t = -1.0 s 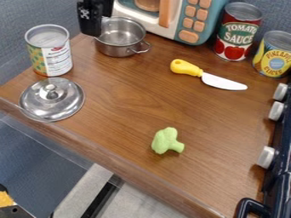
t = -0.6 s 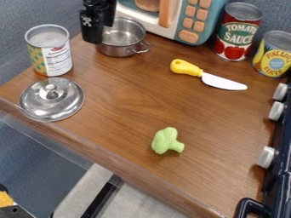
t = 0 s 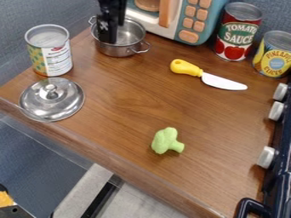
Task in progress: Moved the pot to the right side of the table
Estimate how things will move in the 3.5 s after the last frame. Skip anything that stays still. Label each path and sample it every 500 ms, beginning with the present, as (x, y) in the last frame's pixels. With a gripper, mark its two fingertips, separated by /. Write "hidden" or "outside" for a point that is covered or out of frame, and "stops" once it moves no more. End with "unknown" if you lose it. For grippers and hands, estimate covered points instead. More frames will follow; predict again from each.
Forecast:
small steel pot: (120, 37) (120, 37) (120, 38) (133, 37) (180, 38) (204, 56) (212, 85) (220, 108)
black robot gripper: (108, 43)/(120, 25) (109, 59)/(120, 45) (110, 61)/(114, 53) (120, 57)/(124, 51) (159, 60)/(163, 54) (179, 78)/(183, 72) (186, 106)/(191, 99) (192, 128)/(197, 121)

